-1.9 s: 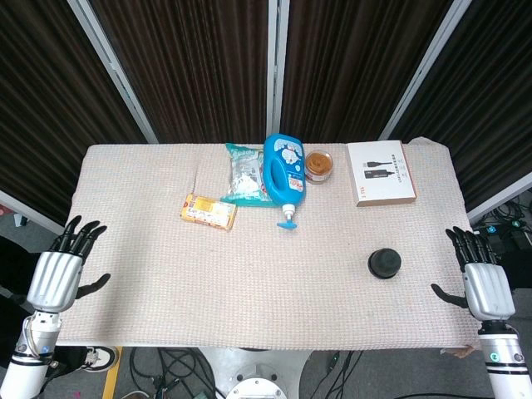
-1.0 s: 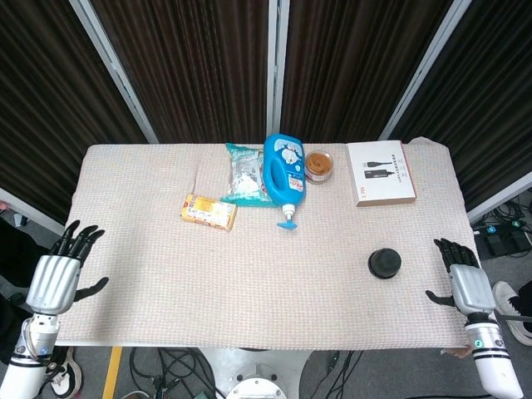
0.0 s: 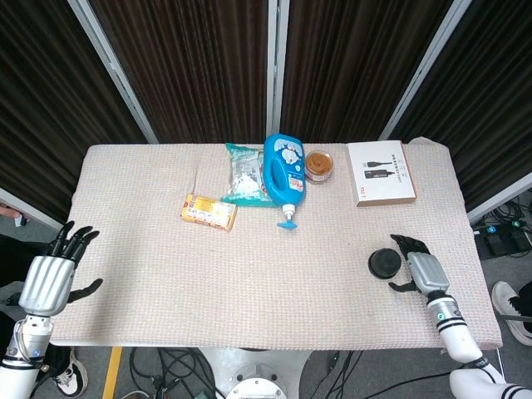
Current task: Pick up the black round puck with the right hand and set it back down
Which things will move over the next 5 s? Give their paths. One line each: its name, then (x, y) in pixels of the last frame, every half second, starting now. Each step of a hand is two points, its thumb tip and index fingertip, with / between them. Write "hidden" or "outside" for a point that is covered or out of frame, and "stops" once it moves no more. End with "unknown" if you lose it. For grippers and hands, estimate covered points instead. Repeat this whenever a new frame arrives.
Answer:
black round puck cover: (385, 263) (385, 263) (385, 263) (384, 263) (385, 260) (388, 245) (394, 222) (382, 225) (408, 221) (396, 240) (372, 239)
black round puck base with dice: (383, 264) (383, 264) (383, 264) (383, 264) (384, 261) (387, 246) (392, 223) (381, 226) (406, 221) (394, 241) (371, 240)
right robot hand: (389, 283)/(391, 235) (382, 282)/(384, 235) (381, 281)/(382, 235) (380, 279)/(382, 234) (382, 275)/(382, 240) (384, 262)/(384, 228) (385, 243)/(393, 200) (377, 246)/(382, 203) (396, 239)/(411, 196) (392, 258)/(394, 221) (372, 256)/(367, 222)

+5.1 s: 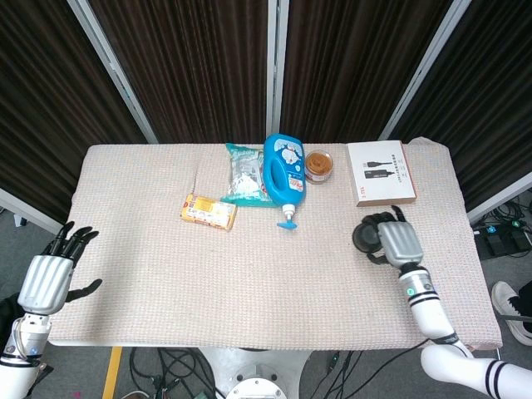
black round puck cover: (368, 238) (322, 234) (349, 236) (391, 224) (340, 241) (344, 233) (384, 222) (315, 235) (421, 207) (382, 242) (365, 258)
black round puck base with dice: (367, 239) (321, 235) (348, 236) (390, 225) (339, 242) (343, 234) (383, 223) (315, 236) (419, 208) (381, 243) (364, 258)
right robot hand: (368, 254)/(362, 220) (324, 252)/(315, 218) (350, 253)/(343, 218) (390, 242)/(386, 206) (340, 259)/(334, 223) (347, 250)/(337, 215) (383, 240)/(379, 204) (318, 253)/(307, 219) (418, 226)/(416, 189) (382, 259)/(376, 225) (365, 274)/(357, 241)

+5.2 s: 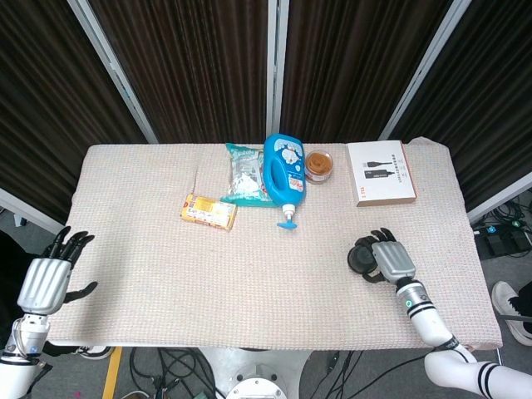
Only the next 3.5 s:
black round puck cover: (363, 259) (364, 263) (364, 263) (365, 261) (368, 254) (382, 253) (399, 254) (401, 258)
right robot hand: (364, 275)/(356, 243) (366, 281)/(357, 232) (365, 279)/(356, 233) (366, 276)/(358, 240) (368, 269)/(363, 237) (384, 269)/(383, 229) (405, 272)/(407, 222) (413, 264)/(419, 207)

